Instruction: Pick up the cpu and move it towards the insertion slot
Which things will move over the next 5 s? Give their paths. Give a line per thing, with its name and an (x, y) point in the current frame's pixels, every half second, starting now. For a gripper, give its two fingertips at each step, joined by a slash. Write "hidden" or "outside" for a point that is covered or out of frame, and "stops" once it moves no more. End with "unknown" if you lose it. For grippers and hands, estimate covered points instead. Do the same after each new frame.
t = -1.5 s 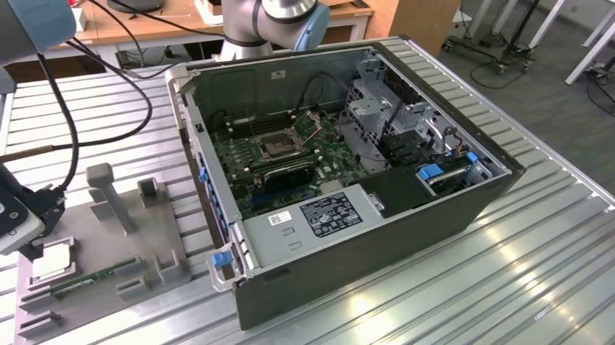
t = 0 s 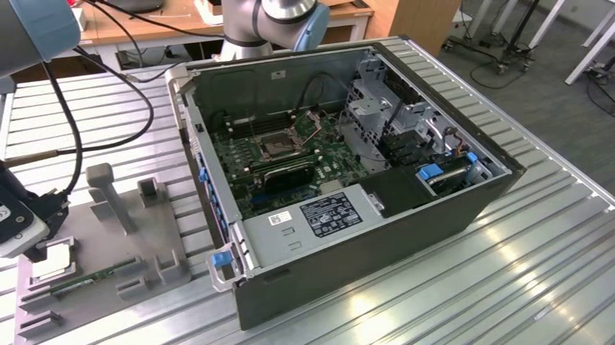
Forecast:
gripper: (93, 294)/(92, 294) (93, 294)/(92, 294) (93, 294)/(92, 294) (100, 292)/(85, 297) (107, 289)/(78, 299) (111, 287)/(72, 300) stops

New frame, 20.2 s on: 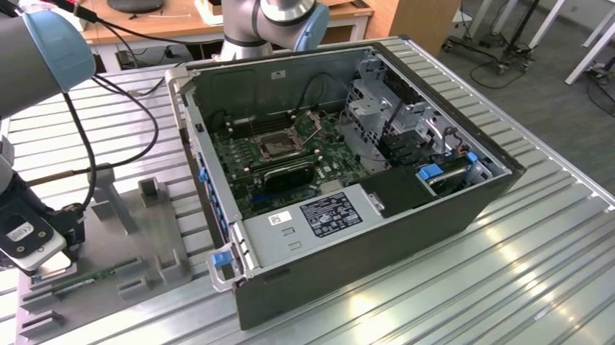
silver square CPU chip: (52, 263) (52, 263) (51, 261) (48, 259) (45, 256) (42, 253) (38, 249) (32, 244) (26, 240) (22, 235) (19, 232)
gripper: (116, 294)/(84, 305) (116, 294)/(84, 305) (116, 294)/(84, 305) (115, 292)/(83, 304) (114, 290)/(80, 302) (112, 288)/(78, 300) (110, 284)/(75, 297) (107, 281)/(72, 293) (104, 277)/(68, 289) (101, 272)/(64, 285) (98, 269)/(60, 281)

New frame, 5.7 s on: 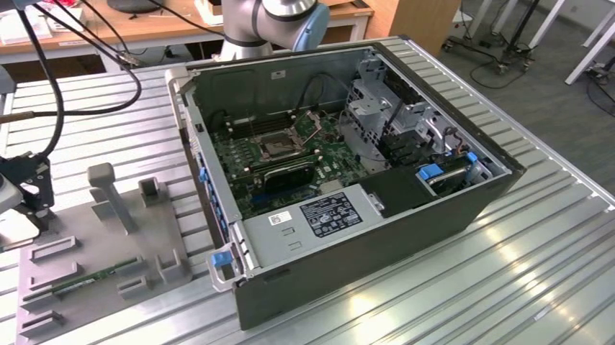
silver square CPU chip: (14, 228) (13, 227) (12, 226) (12, 225) (8, 221) (5, 217) (3, 216) (3, 215) (2, 214) hidden hidden
gripper: (98, 268)/(60, 281) (98, 268)/(60, 281) (97, 268)/(59, 280) (96, 266)/(57, 278) (94, 263)/(55, 275) (92, 261)/(52, 273) (91, 260)/(51, 272) (91, 259)/(51, 272) (90, 258)/(50, 271) (89, 256)/(48, 269) (86, 252)/(44, 265)

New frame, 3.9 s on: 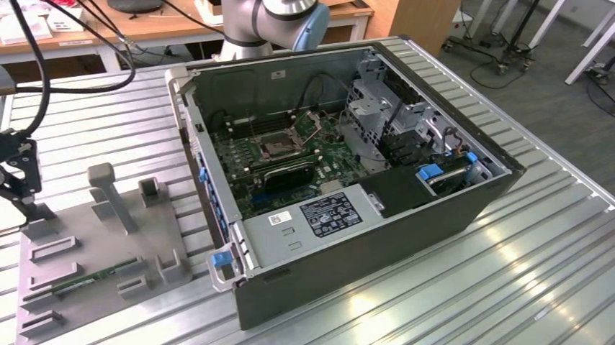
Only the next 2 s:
gripper: (91, 259)/(50, 271) (89, 257)/(49, 270) (87, 253)/(45, 266) (83, 248)/(41, 261) (80, 244)/(37, 257)

